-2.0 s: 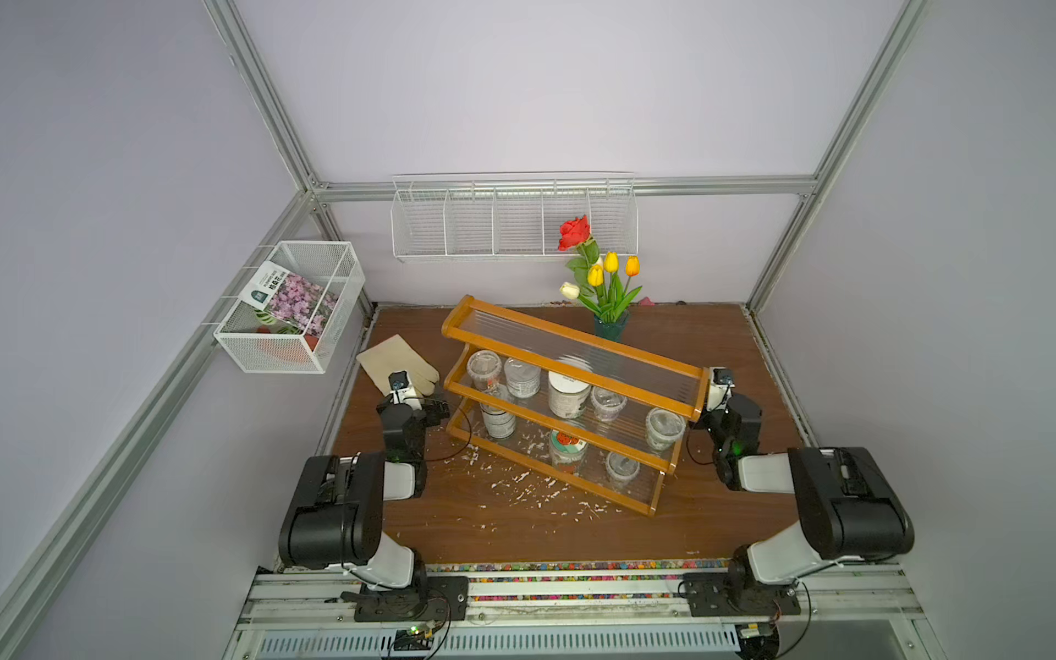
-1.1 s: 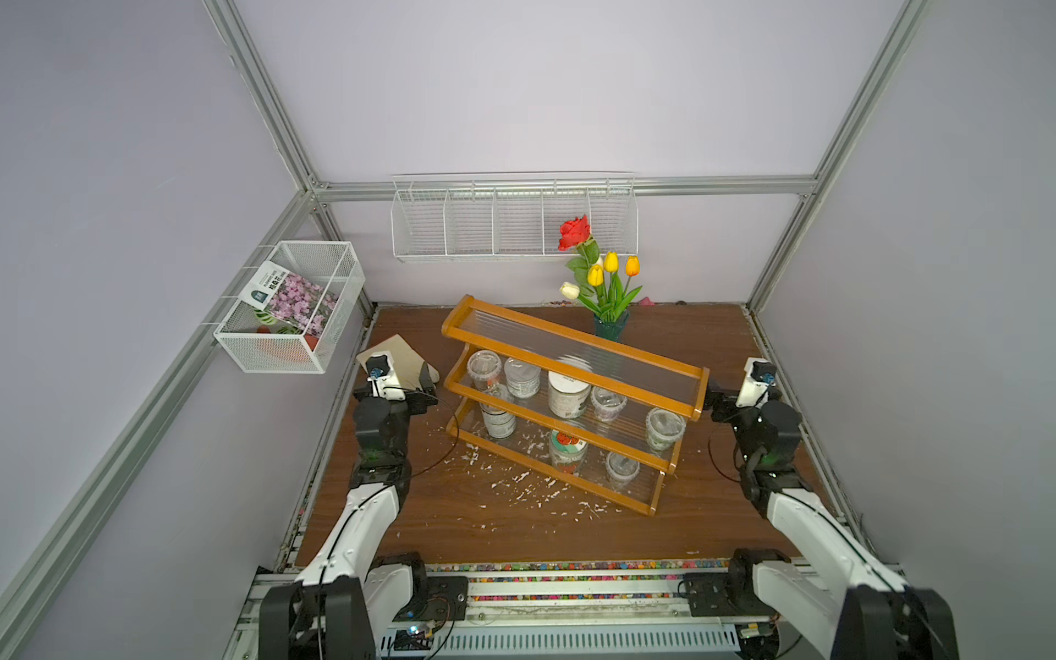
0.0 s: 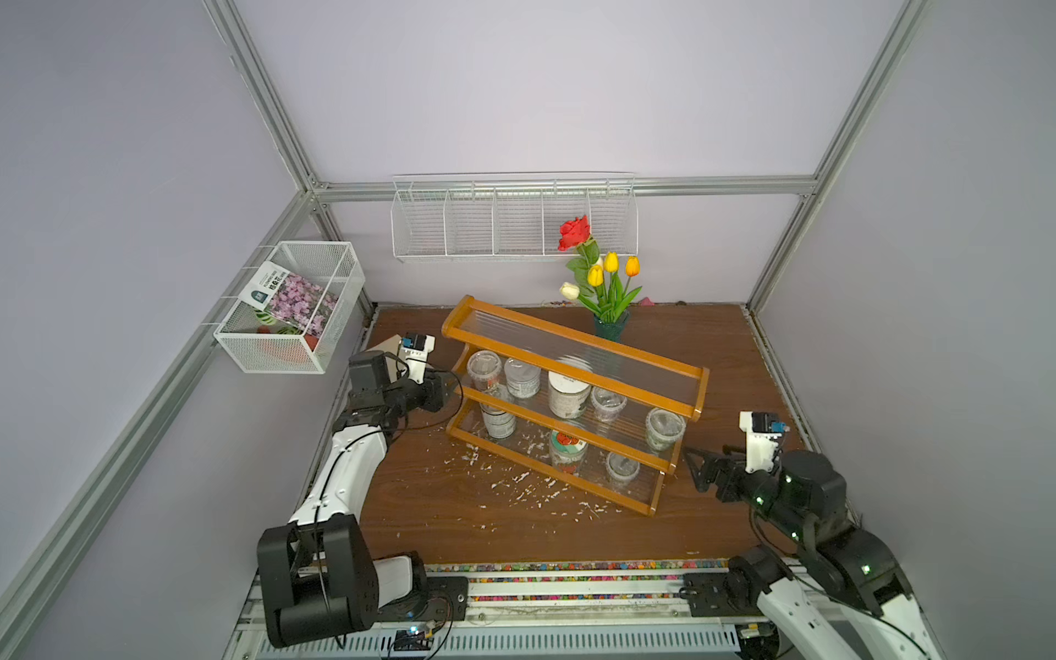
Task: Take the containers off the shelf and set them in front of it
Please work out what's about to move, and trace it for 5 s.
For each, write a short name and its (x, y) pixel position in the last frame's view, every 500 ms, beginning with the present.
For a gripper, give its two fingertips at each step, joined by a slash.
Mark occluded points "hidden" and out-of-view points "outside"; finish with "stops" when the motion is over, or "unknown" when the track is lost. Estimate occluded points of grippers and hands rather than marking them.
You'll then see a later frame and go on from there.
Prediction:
wooden shelf: (571, 403) (571, 403) (569, 399) (569, 399) (568, 398) (568, 397) (572, 396) (571, 390) (570, 383) stops
large white canister: (568, 388) (568, 388) (566, 386) (566, 385) (566, 384) (567, 383) (570, 381) (572, 375) (572, 368) stops
small clear tub: (606, 404) (606, 404) (604, 401) (604, 400) (604, 400) (605, 399) (608, 396) (610, 385) (612, 371) stops
clear tub with green label: (663, 429) (663, 429) (662, 424) (659, 423) (657, 423) (656, 421) (659, 417) (661, 398) (662, 376) stops
jar with red and green lid: (568, 444) (568, 444) (566, 441) (566, 440) (566, 439) (567, 439) (570, 437) (576, 431) (581, 422) stops
clear tub with dark contents: (620, 469) (620, 469) (620, 465) (620, 465) (620, 464) (621, 463) (625, 461) (629, 445) (634, 426) stops
robot's left gripper: (447, 373)/(461, 377) (454, 373)/(455, 373) (458, 385)/(459, 386) (447, 386)/(452, 387) (447, 374)/(458, 376) (453, 370)/(458, 372) (455, 374)/(460, 375) (453, 395)/(459, 396) (455, 395)/(461, 395) (461, 383)/(467, 382) (457, 391)/(469, 391)
robot's right gripper: (689, 439)/(718, 456) (668, 447)/(692, 457) (677, 433)/(681, 436) (676, 422)/(683, 426) (666, 439)/(688, 450) (664, 437)/(684, 451) (669, 438)/(676, 444) (680, 421)/(685, 426) (675, 389)/(680, 391) (678, 380)/(683, 383) (678, 380)/(692, 386)

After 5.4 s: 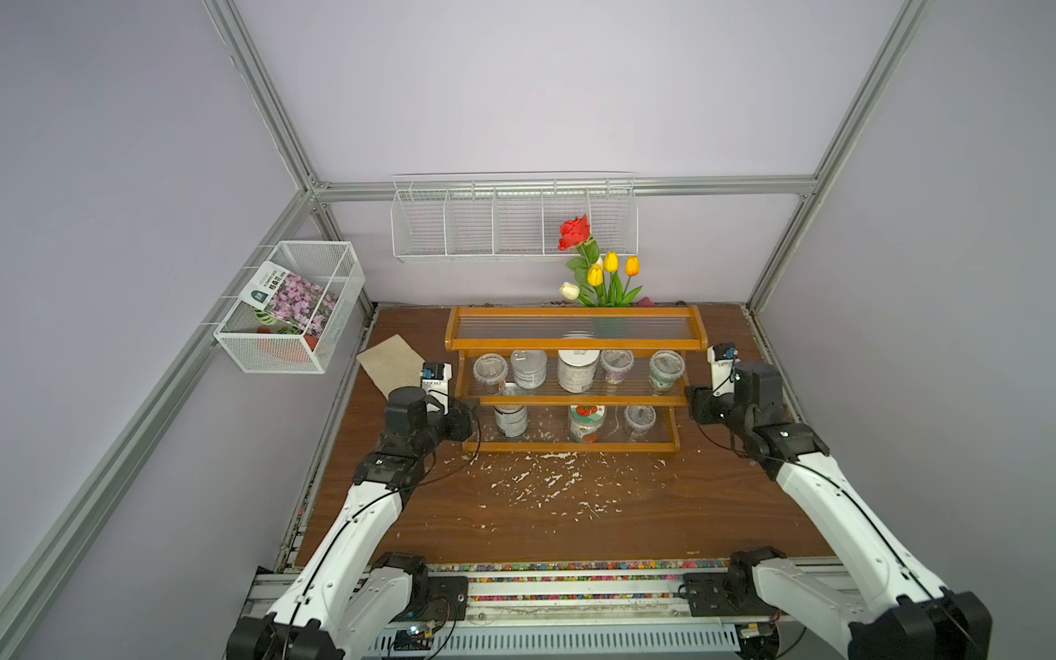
clear tub with reddish contents: (490, 371) (490, 371) (490, 371) (490, 371) (518, 424) (512, 462) (503, 483) hidden (492, 488) stops
robot's left gripper: (455, 400)/(479, 402) (469, 385)/(509, 397) (474, 363)/(512, 373) (480, 362)/(508, 370) (499, 396)/(527, 409) (504, 467)/(533, 474) (484, 472)/(519, 475) (476, 446)/(521, 449) (496, 375)/(539, 386) (510, 358)/(551, 371) (518, 355)/(549, 366)
robot's right gripper: (686, 384)/(711, 393) (675, 393)/(708, 400) (649, 401)/(679, 401) (636, 398)/(664, 394) (626, 413)/(648, 403) (610, 453)/(631, 432) (606, 454)/(629, 432) (610, 446)/(637, 425) (621, 423)/(648, 407) stops

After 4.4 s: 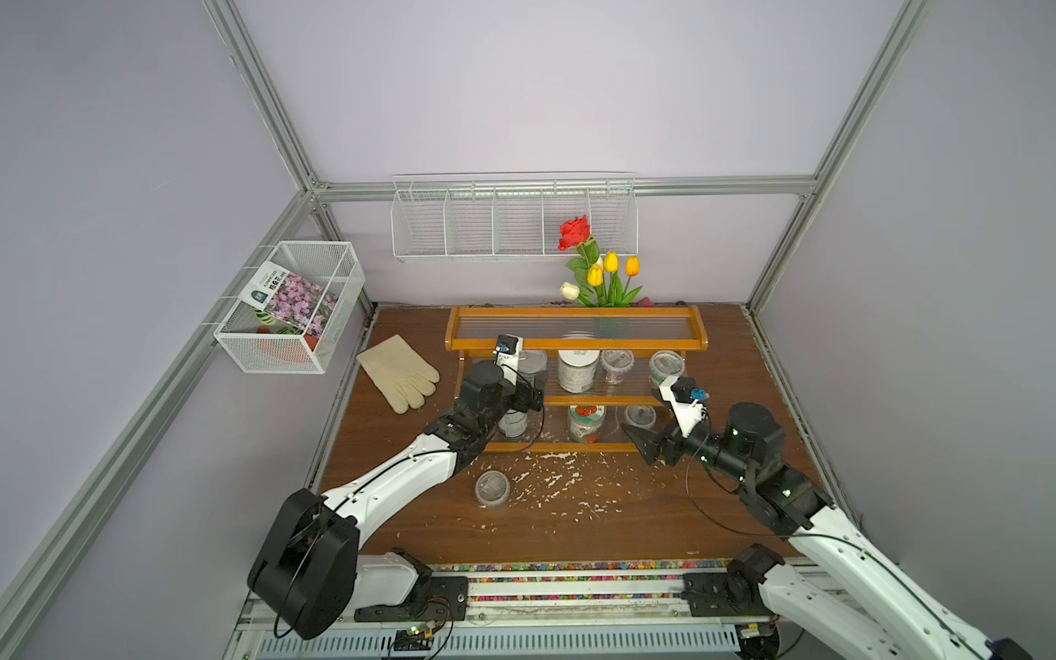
clear jar with silver lid: (530, 366) (533, 366) (538, 389) (542, 430) (543, 485) (538, 490) stops
robot's left gripper: (507, 362)/(548, 374) (518, 354)/(550, 365) (513, 359)/(545, 372) (546, 426)/(575, 448) (532, 468)/(561, 487) (528, 462)/(565, 483) (526, 422)/(565, 442) (488, 394)/(525, 406) (489, 400)/(525, 412) (495, 420)/(528, 435) (502, 431)/(534, 448)
robot's right gripper: (622, 417)/(649, 401) (622, 416)/(649, 400) (622, 417)/(649, 400) (621, 418)/(648, 401) (622, 421)/(649, 404) (622, 421)/(649, 404) (603, 413)/(628, 396) (562, 383)/(596, 374) (559, 357)/(596, 354) (558, 352)/(591, 350) (558, 365)/(590, 358)

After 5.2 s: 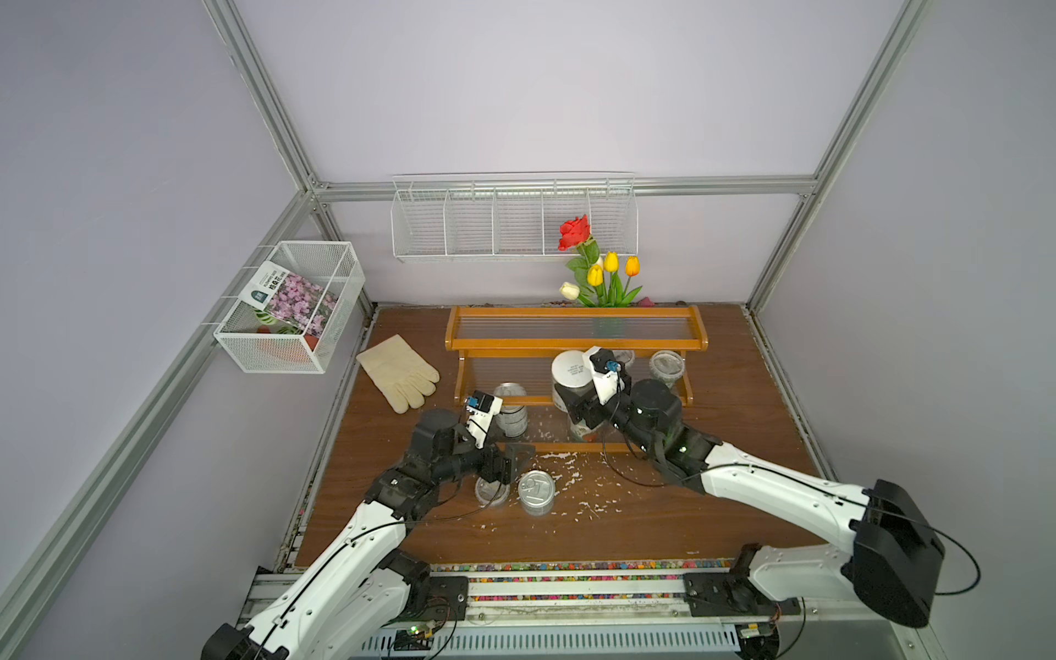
large white canister: (573, 381) (588, 409) (604, 437) (616, 454) (620, 450) (622, 450) (614, 465) (614, 473) (616, 479) stops
robot's left gripper: (502, 434)/(534, 450) (515, 455)/(546, 476) (523, 485)/(558, 504) (524, 487)/(561, 503) (516, 487)/(554, 500) (518, 492)/(557, 504) (532, 488)/(569, 500) (536, 474)/(575, 487) (525, 460)/(565, 473) (514, 453)/(554, 467) (495, 434)/(536, 445)
robot's right gripper: (556, 379)/(587, 368) (563, 424)/(591, 406) (592, 447)/(622, 429) (601, 451)/(632, 439) (604, 446)/(633, 436) (607, 445)/(636, 436) (601, 461)/(627, 452) (595, 471)/(619, 461) (596, 484)/(623, 468) (602, 485)/(632, 468) (605, 463)/(635, 445)

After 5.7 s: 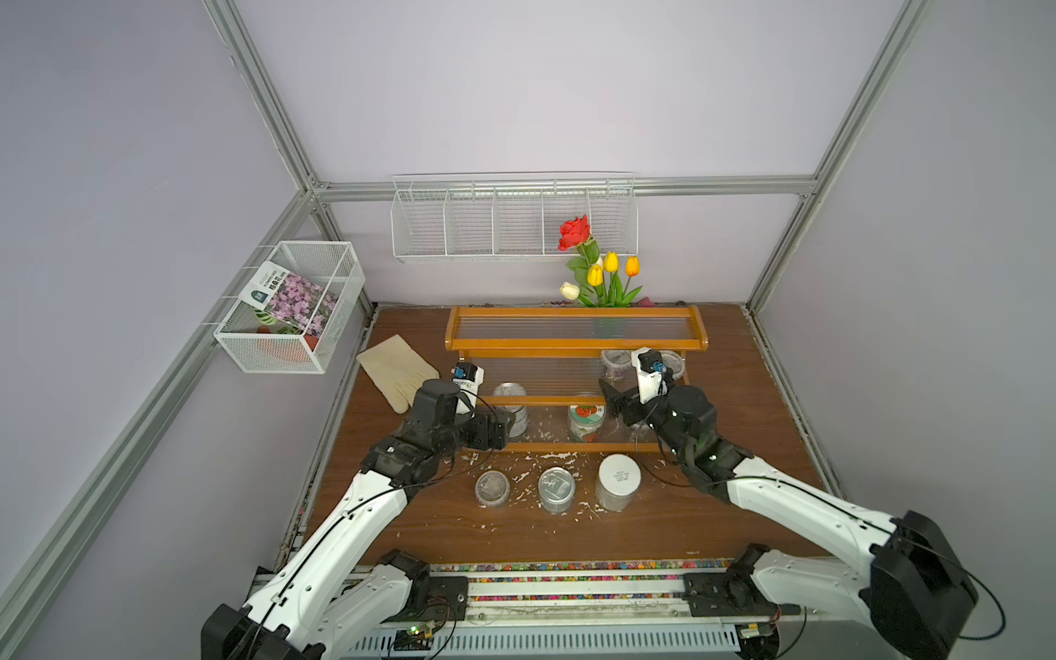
small clear tub: (615, 365) (615, 365) (616, 365) (618, 370) (627, 391) (648, 427) (669, 463) (674, 482) (672, 482) stops
robot's left gripper: (474, 412)/(514, 417) (475, 415)/(514, 421) (476, 416)/(515, 422) (477, 417)/(516, 424) (483, 416)/(520, 424) (486, 416)/(522, 426) (491, 420)/(525, 433) (491, 425)/(525, 438) stops
robot's right gripper: (601, 373)/(636, 371) (599, 355)/(634, 357) (598, 346)/(630, 349) (600, 351)/(625, 351) (602, 387)/(625, 381) (604, 439)/(628, 428) (658, 454)/(687, 460) (662, 467)/(689, 478) (655, 462)/(684, 474) (655, 462)/(688, 476) (659, 457)/(692, 472)

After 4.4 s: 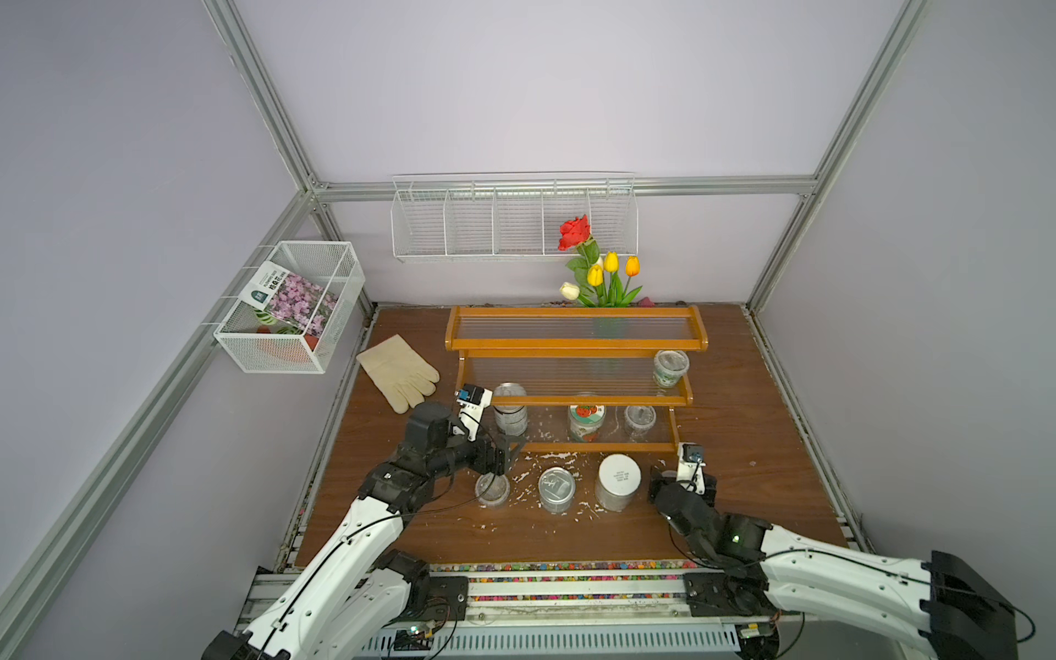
robot's left gripper: (489, 428)/(524, 441) (489, 429)/(523, 442) (489, 430)/(523, 443) (489, 431)/(523, 445) (488, 431)/(523, 445) (488, 433)/(522, 447) (488, 433)/(522, 447) (487, 430)/(521, 444) (481, 415)/(516, 428) stops
robot's right gripper: (654, 462)/(687, 476) (659, 459)/(692, 474) (654, 450)/(689, 464) (657, 460)/(692, 476) (651, 474)/(687, 489) (656, 472)/(684, 486) (656, 462)/(689, 480) (665, 441)/(702, 458) (673, 379)/(707, 390) (658, 360)/(689, 364) (657, 347)/(684, 349)

